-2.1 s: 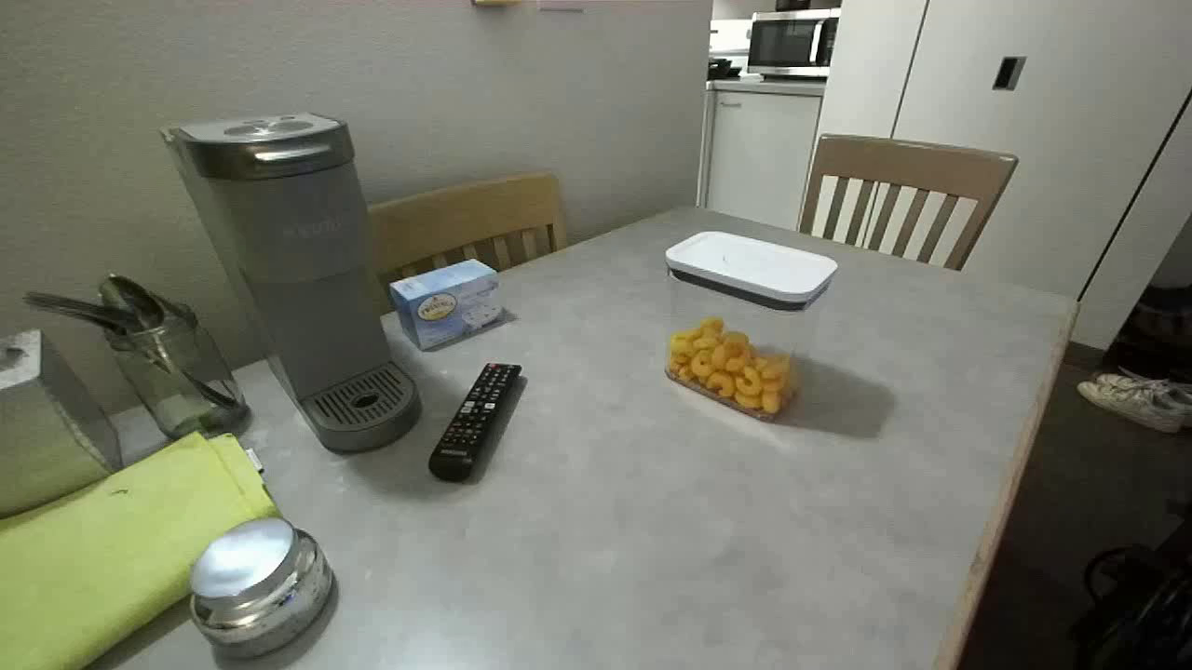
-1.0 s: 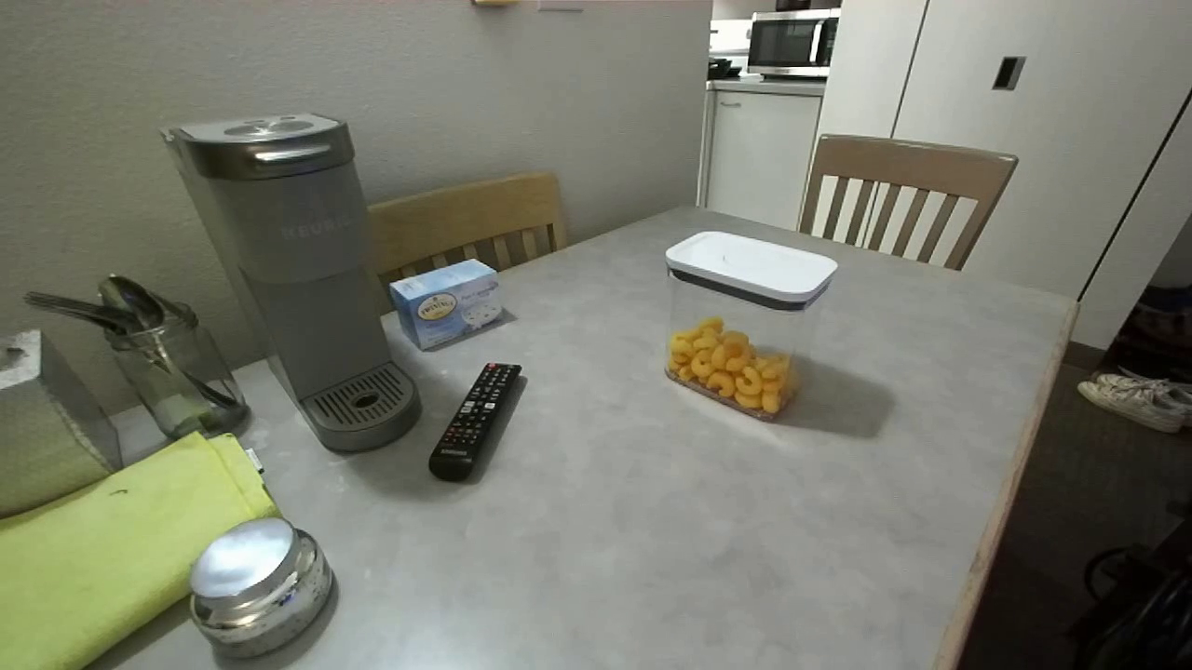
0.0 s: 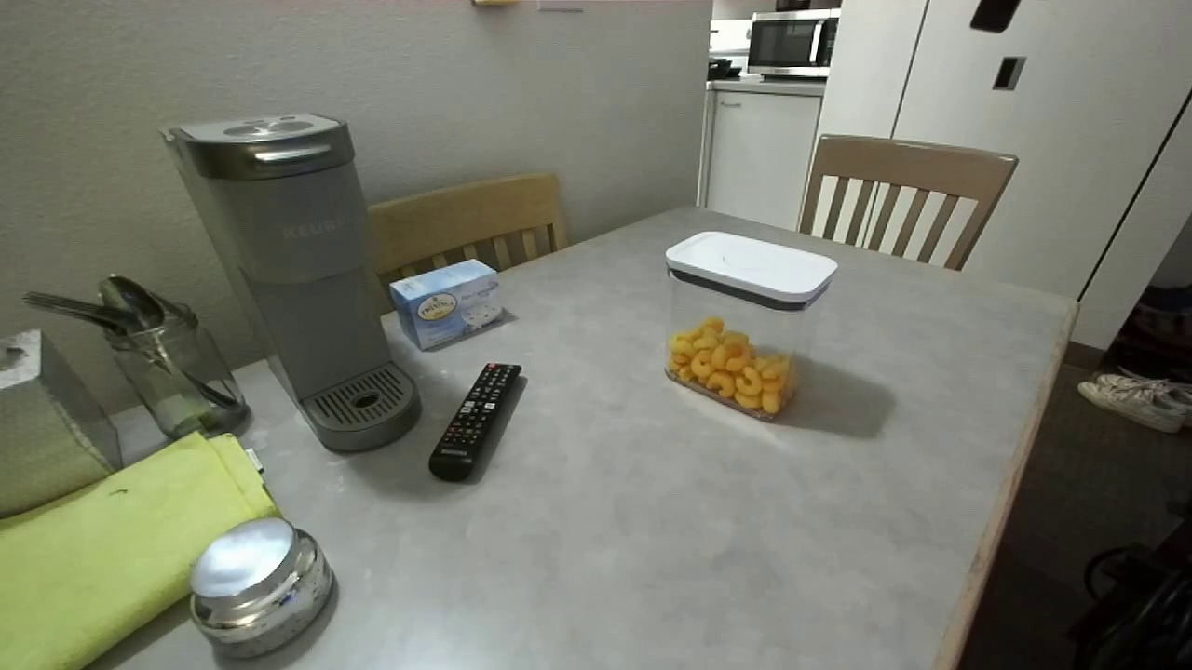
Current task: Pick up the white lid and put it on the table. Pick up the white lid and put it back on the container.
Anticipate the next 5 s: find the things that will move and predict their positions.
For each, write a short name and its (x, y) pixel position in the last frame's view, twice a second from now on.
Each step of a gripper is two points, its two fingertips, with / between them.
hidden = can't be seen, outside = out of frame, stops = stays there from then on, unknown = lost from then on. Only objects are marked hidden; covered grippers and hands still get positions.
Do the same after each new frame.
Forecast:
gripper: outside/(990, 24) (940, 25)/(917, 49) (871, 59)/(868, 63) (841, 115)/(841, 115) (789, 134)/(788, 134) (772, 172)/(772, 172) (771, 229)/(771, 230) (755, 225)/(754, 225) (745, 217)/(744, 217) (741, 237)/(741, 238) (746, 251)/(746, 251)

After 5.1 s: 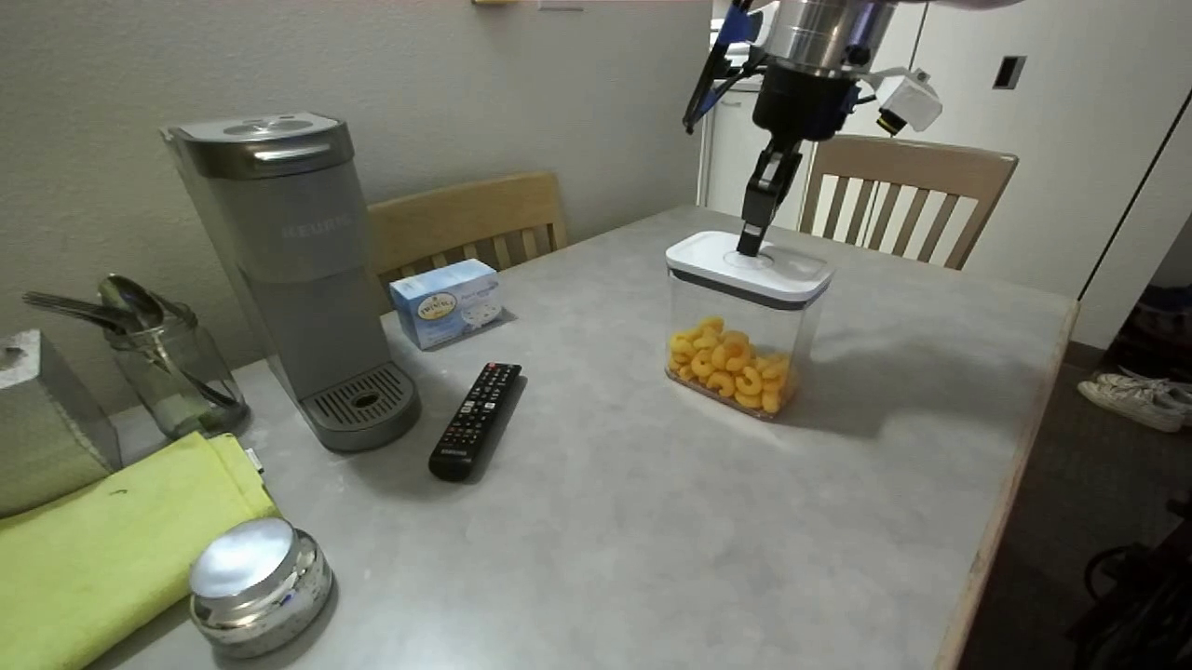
gripper: (746, 251)/(746, 251) (747, 251)/(746, 252) (748, 253)/(748, 253) (750, 253)/(749, 253) (756, 247)/(756, 247) (763, 243)/(763, 243) (757, 224)/(757, 224) (757, 168)/(757, 168) (775, 143)/(764, 150) (781, 138)/(757, 153) (793, 151)/(753, 167)

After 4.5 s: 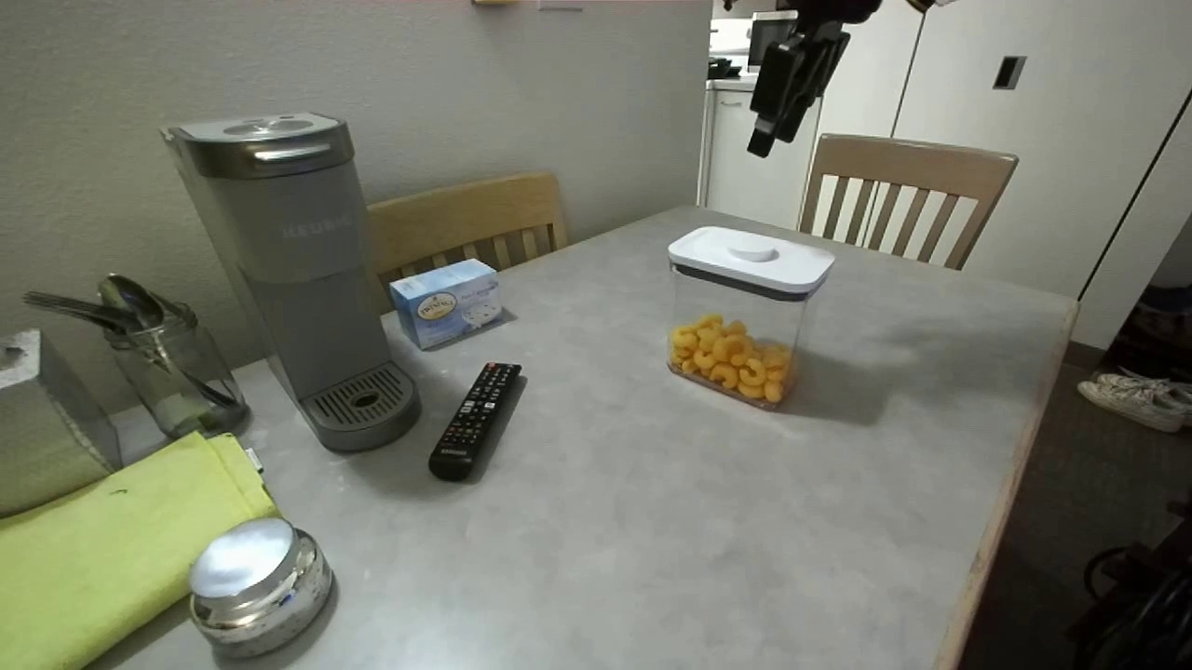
gripper: (780, 138)/(758, 153) (792, 149)/(753, 166) (779, 188)/(746, 203) (771, 220)/(750, 242) (768, 213)/(748, 236) (774, 236)/(754, 260) (767, 238)/(750, 256) (764, 235)/(743, 257) (749, 227)/(727, 247) (741, 236)/(720, 256) (731, 238)/(719, 248)

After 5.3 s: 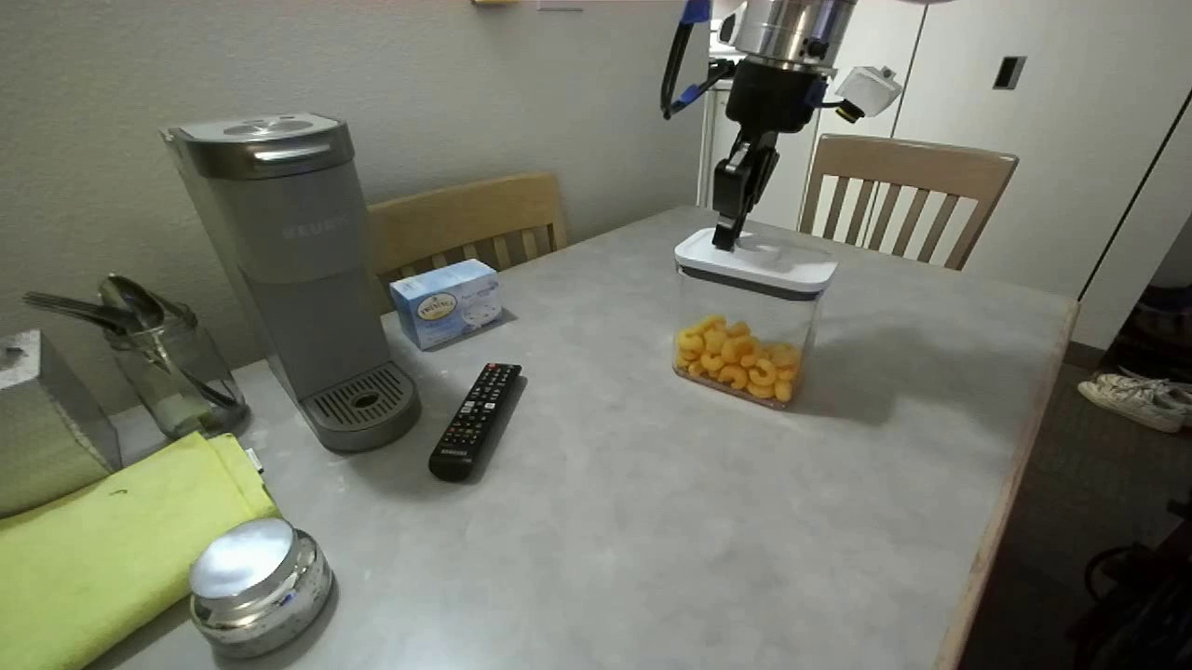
gripper: (726, 241)/(722, 246) (728, 239)/(719, 247) (739, 228)/(717, 247) (743, 225)/(719, 246) (749, 228)/(724, 249) (749, 235)/(729, 251) (741, 240)/(735, 245) (745, 237)/(734, 246) (768, 219)/(745, 237) (787, 221)/(764, 239) (797, 233)/(774, 252)

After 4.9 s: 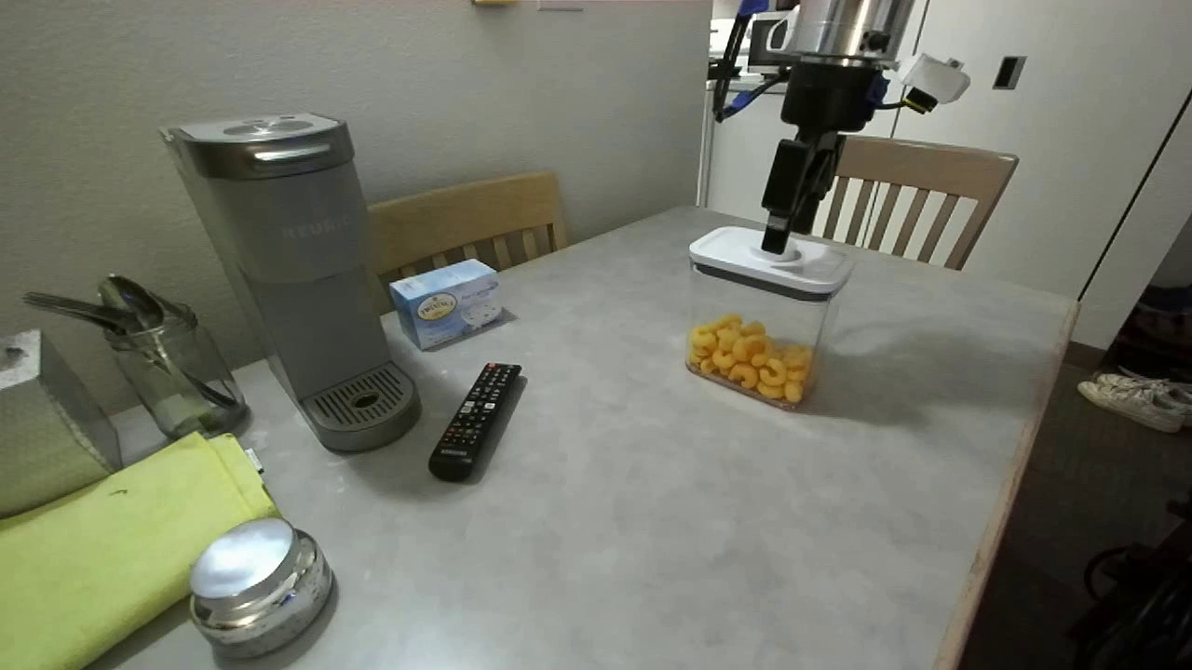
white lid: (771, 262) (771, 262) (771, 262) (771, 262) (769, 262) (767, 262) (766, 259) (758, 237) (749, 214) (743, 193) (747, 173)
gripper: (797, 232)/(774, 251) (797, 233)/(774, 252) (791, 244)/(776, 257) (791, 243)/(775, 257) (787, 244)/(772, 257) (781, 245)/(768, 256) (781, 244)/(768, 256) (772, 226)/(758, 236) (761, 191)/(746, 200) (755, 179)/(740, 187) (759, 156)/(744, 164)

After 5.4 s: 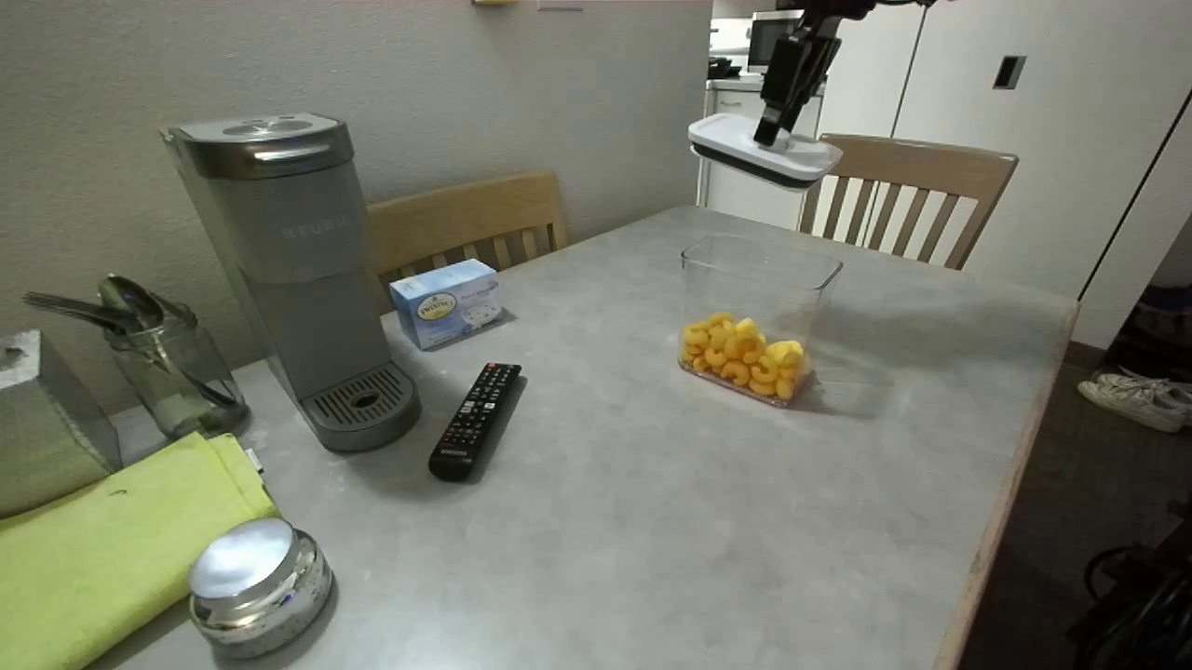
white lid: (764, 151) (772, 163) (776, 200) (780, 239) (782, 274) (785, 292) (790, 305) (793, 314) stops
gripper: (778, 135)/(764, 143) (783, 143)/(777, 152) (789, 182)/(783, 195) (794, 230)/(786, 244) (795, 260)/(785, 274) (806, 288)/(797, 303) (804, 291)/(793, 307) (796, 256)/(774, 279) (801, 185)/(772, 204) (831, 150)/(797, 172) (833, 146)/(798, 168)

